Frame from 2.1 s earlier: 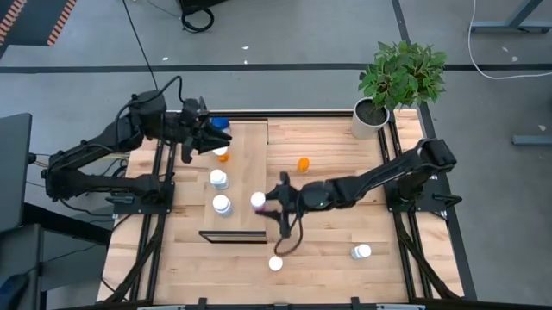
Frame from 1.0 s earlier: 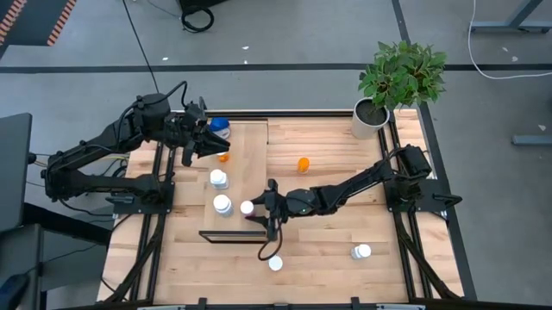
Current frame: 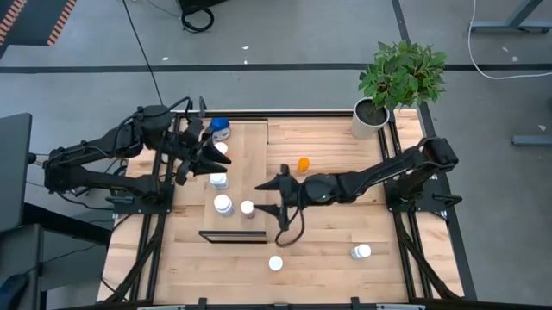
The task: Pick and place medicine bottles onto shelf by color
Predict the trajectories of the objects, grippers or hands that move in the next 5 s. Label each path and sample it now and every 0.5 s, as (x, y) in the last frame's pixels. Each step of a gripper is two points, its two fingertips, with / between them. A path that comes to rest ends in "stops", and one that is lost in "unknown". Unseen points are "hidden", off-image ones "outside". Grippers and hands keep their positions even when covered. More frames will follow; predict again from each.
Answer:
robot's left gripper: (231, 162)/(227, 169) (224, 181)/(220, 189) (221, 179)/(215, 191) (224, 178)/(221, 188) (229, 194)/(226, 205) (234, 200)/(231, 211) (231, 198)/(228, 208) (225, 202)/(222, 213) (223, 202)/(221, 213) (228, 197)/(225, 209) (251, 189)/(248, 202)
robot's right gripper: (253, 205)/(255, 188) (267, 162)/(273, 154) (264, 155)/(269, 150) (282, 160)/(289, 149) (289, 175)/(295, 161) (290, 176)/(295, 162) (290, 176)/(295, 161) (290, 176)/(295, 161) (290, 175)/(295, 161) (301, 173)/(311, 162) (336, 206)/(349, 198)

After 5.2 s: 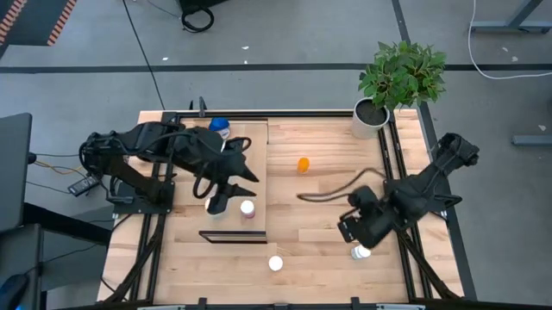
white bottle with blue label: (361, 251) (361, 251) (361, 251) (361, 251) (361, 251) (361, 251) hidden hidden (352, 253) (329, 242) (313, 196)
robot's left gripper: (258, 182)/(255, 195) (261, 175)/(259, 188) (261, 176)/(259, 188) (263, 176)/(261, 188) (265, 177)/(262, 189) (265, 177)/(262, 189) (265, 177)/(262, 189) (264, 177)/(262, 190) (264, 177)/(262, 189) (265, 168)/(264, 180) (266, 165)/(264, 178)
robot's right gripper: (347, 227)/(361, 220) (356, 257)/(369, 249) (359, 255)/(374, 243) (357, 255)/(374, 244) (357, 257)/(373, 248) (357, 257)/(373, 249) (351, 258)/(368, 252) (351, 255)/(367, 249) (353, 256)/(363, 251) (333, 244)/(342, 240) (314, 199)/(323, 195)

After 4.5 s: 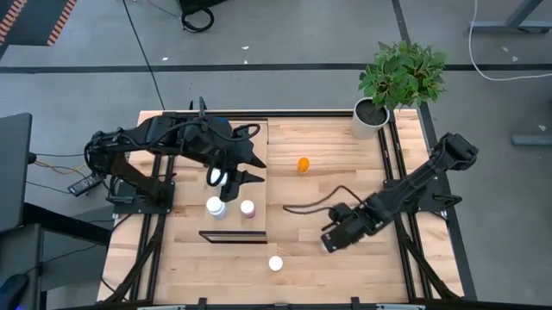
white bottle with blue label: (329, 242) (313, 196) (303, 174) (298, 167) (294, 163) (292, 163) (291, 161) (282, 156) (267, 148) (252, 140) (250, 146)
robot's left gripper: (265, 168)/(264, 180) (266, 165)/(264, 178) (279, 157)/(279, 178) (292, 153)/(293, 177) (293, 150)/(293, 174) (294, 151)/(295, 172) (294, 155)/(295, 167) (292, 149)/(295, 159) (284, 137)/(288, 147) (260, 134)/(264, 144) (252, 142)/(254, 151)
robot's right gripper: (333, 244)/(342, 240) (314, 199)/(323, 195) (306, 169)/(316, 166) (300, 164)/(309, 162) (296, 160)/(305, 159) (294, 159)/(303, 158) (294, 160)/(303, 158) (295, 160)/(305, 156) (309, 145)/(321, 142) (308, 144)/(319, 138) (280, 142)/(286, 130)

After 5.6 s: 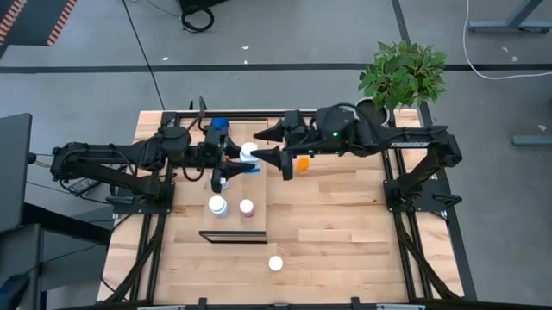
white bottle with blue label: (250, 158) (250, 157) (250, 157) (250, 156) (250, 156) (252, 154) (256, 150) (250, 160) (245, 168) stops
robot's left gripper: (255, 154)/(254, 165) (255, 153)/(254, 164) (255, 154)/(254, 164) (255, 154)/(254, 164) (255, 152)/(254, 163) (252, 148)/(252, 164) (229, 132)/(231, 147) (217, 123)/(220, 137) stops
robot's right gripper: (251, 152)/(254, 137) (247, 154)/(251, 136) (241, 155)/(247, 139) (242, 154)/(246, 142) (242, 153)/(246, 142) (244, 150)/(248, 140) (251, 147)/(255, 136) (246, 159)/(250, 147) (239, 168)/(244, 157) stops

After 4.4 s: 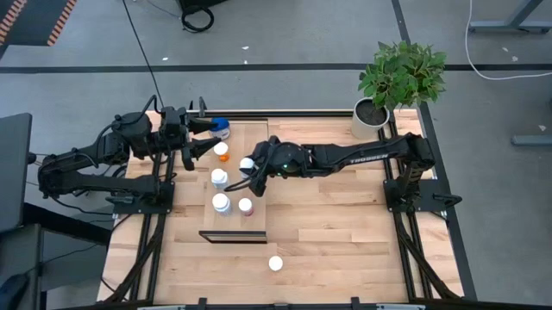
robot's right gripper: (241, 168)/(246, 158) (240, 167)/(246, 157) (236, 173)/(241, 163) (238, 174)/(244, 164) (240, 175)/(246, 164) (236, 179)/(244, 165) (235, 170)/(243, 155) (280, 164)/(292, 152) (293, 165)/(306, 159) stops

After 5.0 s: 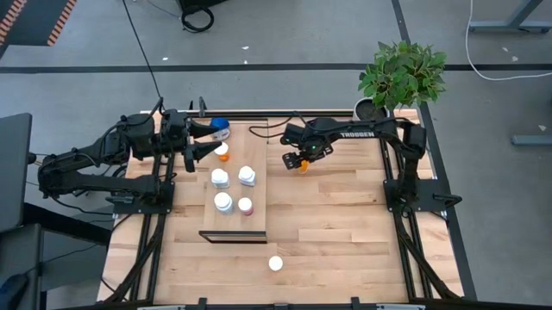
orange pill bottle: (303, 165) (303, 165) (301, 166) (281, 124) (263, 105) (252, 105) (248, 100) (243, 90) (242, 91) (243, 95) (244, 101)
robot's left gripper: (219, 130)/(222, 142) (219, 134)/(222, 145) (218, 131)/(222, 142) (222, 121)/(227, 134) (219, 99)/(230, 118) (229, 92)/(242, 117) (231, 95)/(243, 120) (229, 90)/(240, 112) (225, 84)/(233, 105) (227, 86)/(232, 106) (235, 89)/(240, 111)
robot's right gripper: (297, 165)/(309, 161) (299, 164)/(309, 160) (299, 169)/(307, 164) (278, 120)/(287, 117) (264, 103)/(270, 102) (255, 101)/(259, 101) (253, 95)/(256, 95) (250, 84)/(252, 84) (250, 85)/(251, 85) (250, 86)/(251, 86) (250, 94)/(252, 95)

